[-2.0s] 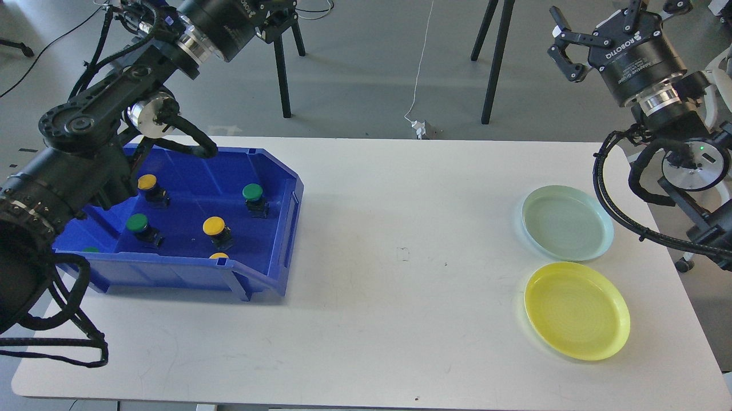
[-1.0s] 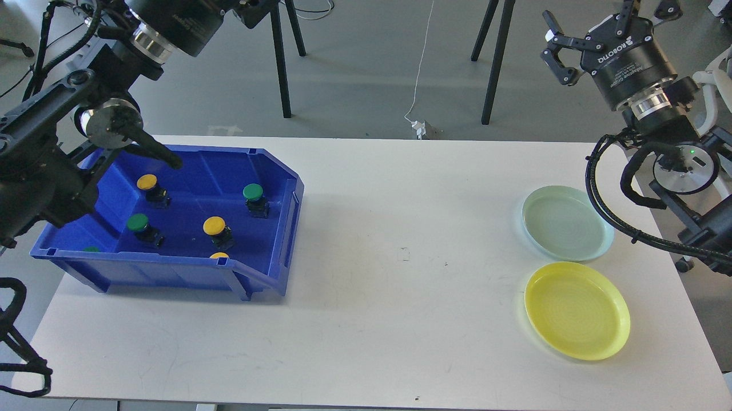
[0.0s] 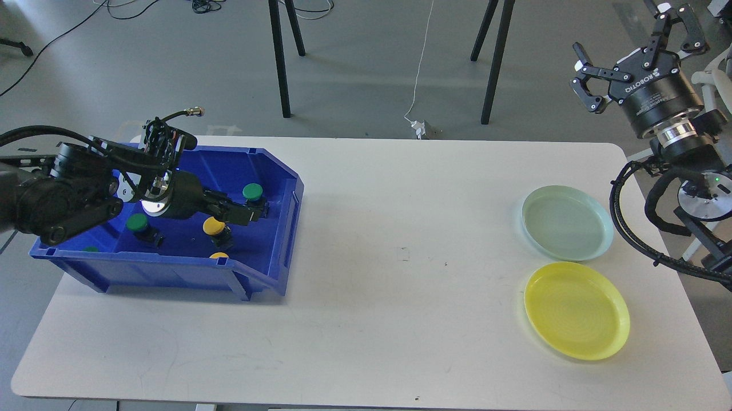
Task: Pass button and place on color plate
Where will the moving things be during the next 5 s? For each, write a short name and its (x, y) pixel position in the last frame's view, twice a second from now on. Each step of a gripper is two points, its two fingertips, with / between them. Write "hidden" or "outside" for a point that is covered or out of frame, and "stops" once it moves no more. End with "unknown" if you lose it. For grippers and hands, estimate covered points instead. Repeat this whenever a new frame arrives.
yellow push button: (217, 233) (217, 233) (217, 233) (219, 232) (219, 201) (271, 110) (409, 104) (427, 115) stops
robot's left gripper: (249, 214)/(217, 200) (231, 219)/(198, 206) (230, 231)/(202, 220) (213, 229)/(210, 228) (212, 199)/(209, 198) (251, 103)/(249, 104) (406, 103)/(406, 108) (416, 118)/(415, 122) stops
robot's right gripper: outside/(579, 42) (641, 5)/(579, 50) (641, 13)/(579, 56) (640, 17)/(579, 60) (659, 14)/(595, 55) (633, 26)/(577, 75) (567, 67)/(520, 118) (489, 83)/(450, 135) (454, 85)/(424, 135) (442, 94)/(427, 122) (435, 103)/(428, 116)

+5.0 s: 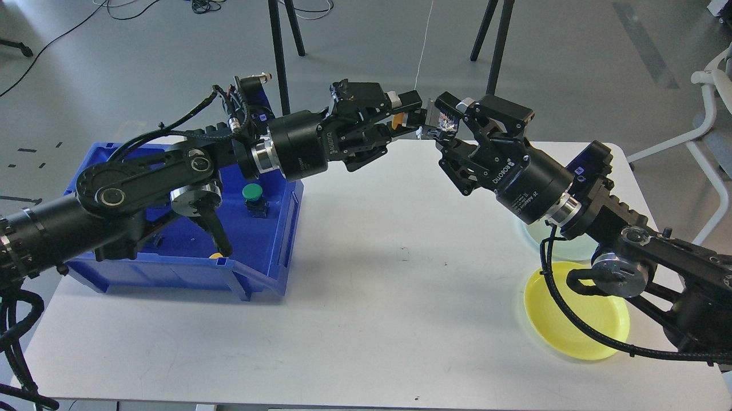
yellow push button: (426, 118) (424, 118) (429, 120) (555, 194) (606, 288) (577, 305) (554, 317) stops
robot's left gripper: (415, 114)/(414, 124) (413, 104)/(410, 133) (411, 101)/(407, 134) (405, 92)/(404, 128) (406, 91)/(404, 130) (274, 39)/(279, 83) (229, 158)/(203, 161) (177, 205)/(142, 201) (159, 215)/(122, 209) (159, 220)/(122, 214) (151, 233)/(126, 228)
robot's right gripper: (434, 104)/(428, 116) (433, 107)/(431, 111) (441, 113)/(439, 116) (585, 214)/(584, 216) (612, 289)/(608, 301) (608, 278)/(595, 316) (696, 125)/(640, 168) (718, 50)/(639, 95) (710, 72)/(634, 114) (708, 78)/(632, 120) (706, 85)/(631, 126)

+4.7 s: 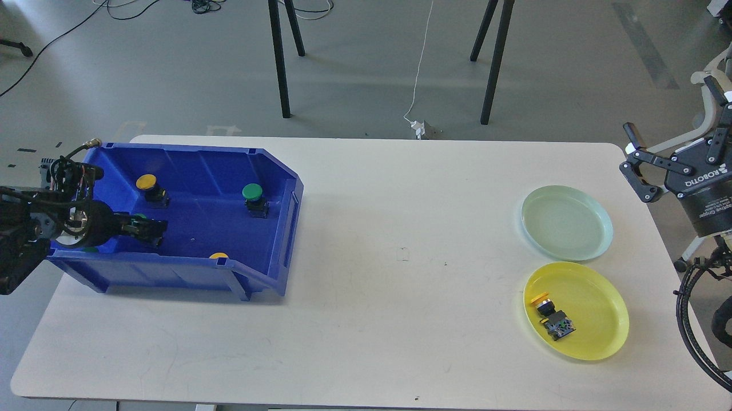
green push button: (144, 231) (146, 230) (178, 209) (304, 147) (394, 100) (384, 94) (379, 89) (375, 85) (384, 83) (488, 113) (569, 177)
robot's left gripper: (156, 231)/(120, 224) (142, 230)/(137, 229) (161, 194)/(160, 194) (320, 78)/(319, 79) (380, 97)/(380, 99) (375, 93)/(375, 95) (367, 88)/(367, 90) (365, 87)/(365, 89) (355, 71)/(352, 105) (346, 61)/(345, 97) (344, 59)/(343, 96)
robot's right gripper: (707, 81)/(632, 123) (706, 87)/(632, 128) (706, 91)/(632, 132) (644, 119)/(591, 162) (481, 97)/(450, 147) (413, 81)/(390, 130) (402, 71)/(384, 109) (398, 72)/(390, 88) (393, 82)/(393, 82) (511, 101)/(510, 101) (600, 198)/(595, 201)

